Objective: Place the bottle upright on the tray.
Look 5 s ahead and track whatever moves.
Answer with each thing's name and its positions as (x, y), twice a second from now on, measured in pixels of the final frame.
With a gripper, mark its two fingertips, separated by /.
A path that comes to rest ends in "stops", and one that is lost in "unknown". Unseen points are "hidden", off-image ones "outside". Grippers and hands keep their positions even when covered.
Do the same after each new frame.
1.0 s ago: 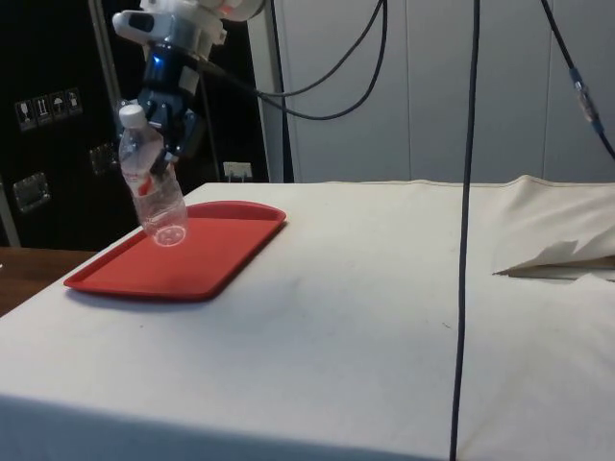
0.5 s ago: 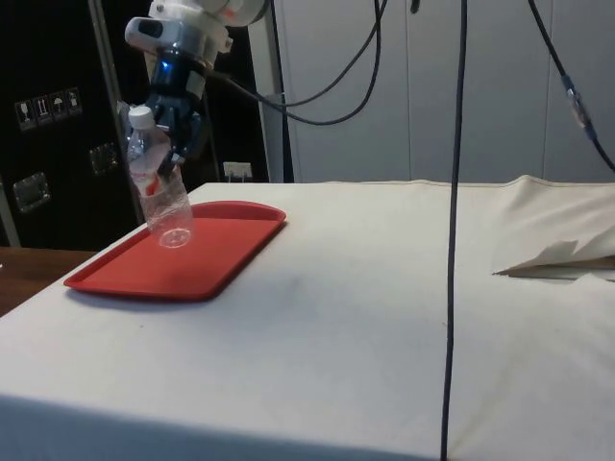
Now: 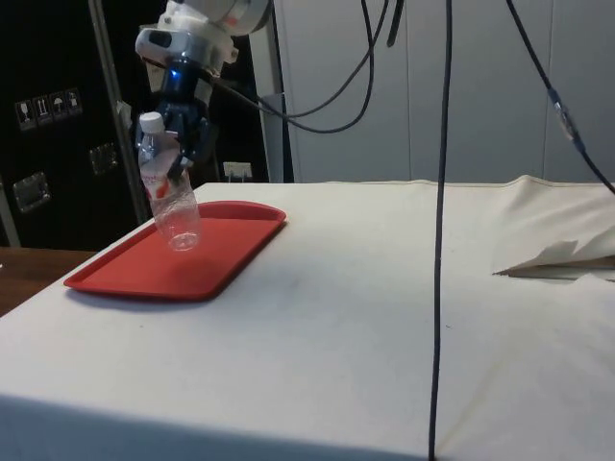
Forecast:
clear plastic bottle with white cap: (168, 186) (174, 189) (179, 194) (182, 195) (183, 195) (184, 196) (185, 198) stops
black two-finger robot gripper: (145, 172)/(173, 179) (150, 175)/(178, 181) (155, 179)/(183, 185) (159, 181)/(185, 187) (160, 181)/(187, 186) (161, 182)/(189, 188) (162, 183)/(190, 189) (161, 183)/(196, 189) (160, 183)/(202, 188) (160, 182)/(208, 187) (158, 172)/(208, 177)

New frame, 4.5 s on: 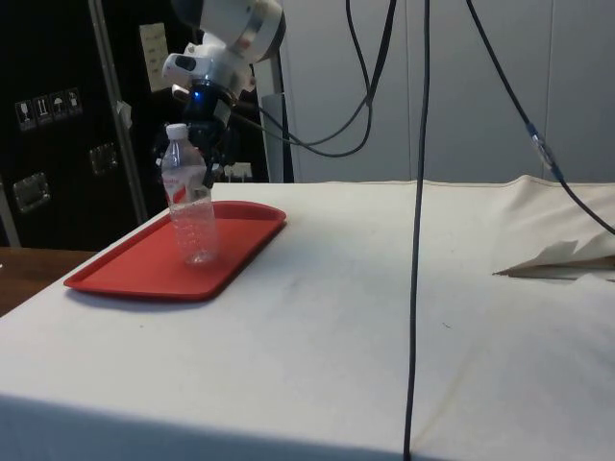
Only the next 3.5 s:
black two-finger robot gripper: (160, 182)/(208, 187) (158, 172)/(208, 177) (157, 161)/(209, 166) (154, 144)/(206, 149) (151, 127)/(204, 131) (149, 110)/(201, 112) (145, 95)/(197, 95) (140, 81)/(194, 81)

